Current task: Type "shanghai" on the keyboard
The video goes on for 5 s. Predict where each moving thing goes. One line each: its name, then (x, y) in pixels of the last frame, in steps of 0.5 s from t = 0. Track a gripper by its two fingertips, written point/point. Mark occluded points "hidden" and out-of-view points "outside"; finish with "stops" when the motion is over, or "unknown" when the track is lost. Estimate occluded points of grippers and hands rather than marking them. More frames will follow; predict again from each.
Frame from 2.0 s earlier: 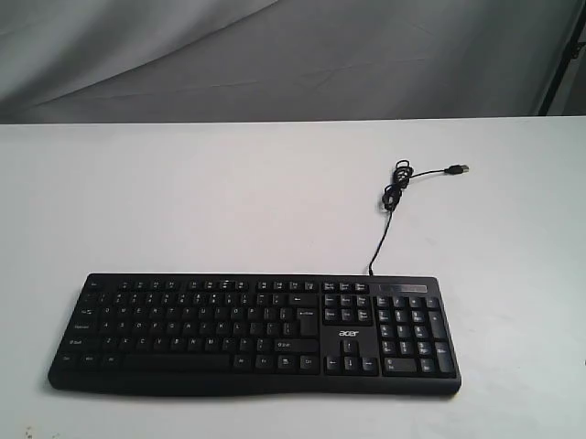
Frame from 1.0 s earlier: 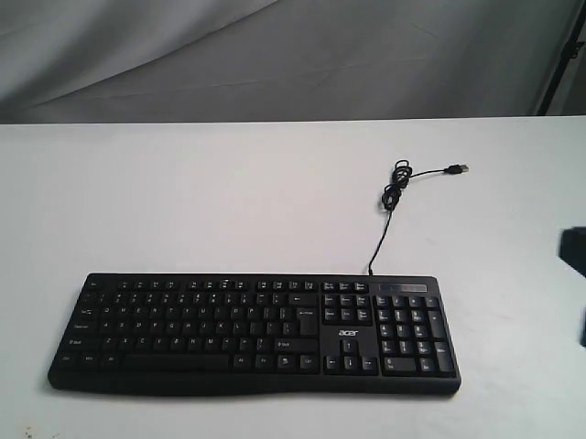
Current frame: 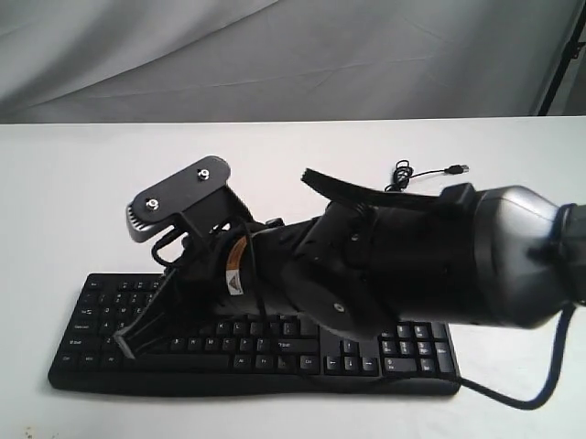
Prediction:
robot's right gripper: (170, 281)/(170, 281) (106, 290)/(106, 290) (107, 320)/(107, 320) (109, 323)/(109, 323) (112, 320)/(112, 320) (111, 317)/(111, 317) (118, 321)/(118, 321) (119, 320)/(119, 320) (179, 319)/(179, 319) (178, 314)/(178, 314) (183, 319)/(183, 319)

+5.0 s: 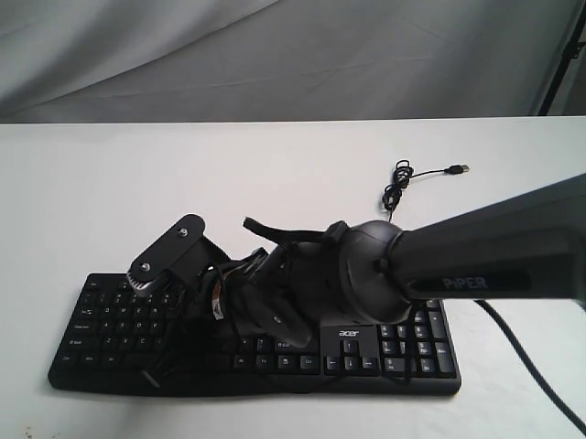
robot's right gripper: (183, 319)/(183, 319) (184, 324)/(184, 324) (179, 313)/(179, 313) (97, 310)/(97, 310) (92, 319)/(92, 319) (96, 326)/(96, 326) (97, 328)/(97, 328) (144, 317)/(144, 317) (186, 332)/(186, 332) (188, 339)/(188, 339) (188, 339)/(188, 339)

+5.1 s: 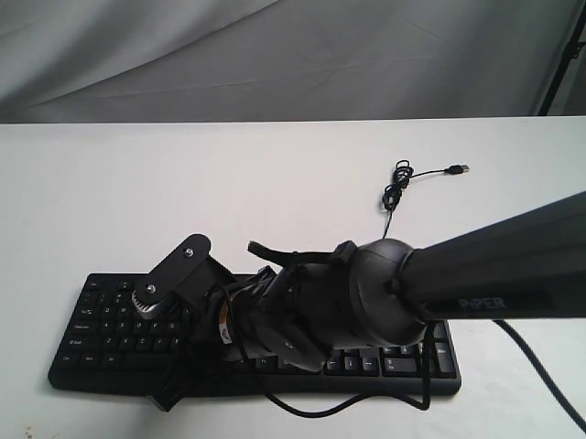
robot's right gripper: (188, 340)/(188, 340) (188, 341)/(188, 341) (167, 314)/(167, 314) (170, 326)/(170, 326) (170, 326)/(170, 326) (170, 326)/(170, 326) (168, 322)/(168, 322) (179, 319)/(179, 319) (183, 324)/(183, 324) (184, 327)/(184, 327) (125, 299)/(125, 299)

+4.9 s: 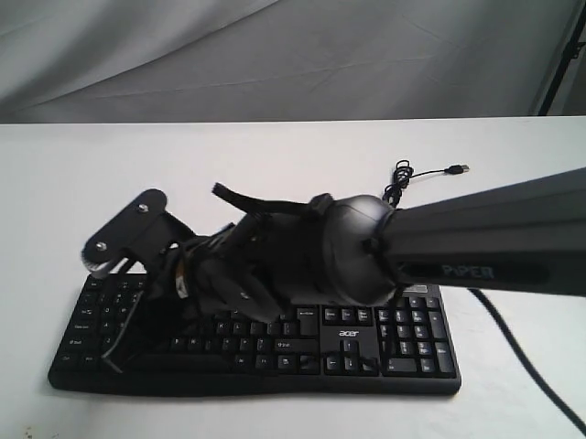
robot's right gripper: (150, 304)/(150, 304) (94, 316)/(94, 316) (94, 325)/(94, 325) (96, 329)/(96, 329) (216, 305)/(216, 305) (212, 301)/(212, 301) (216, 301)/(216, 301) (217, 307)/(217, 307) (218, 302)/(218, 302) (262, 294)/(262, 294) (365, 354)/(365, 354)

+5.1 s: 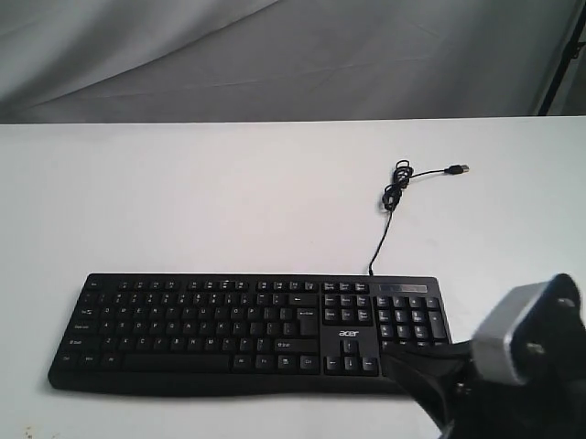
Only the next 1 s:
robot's right gripper: (383, 355)/(383, 355) outside outside

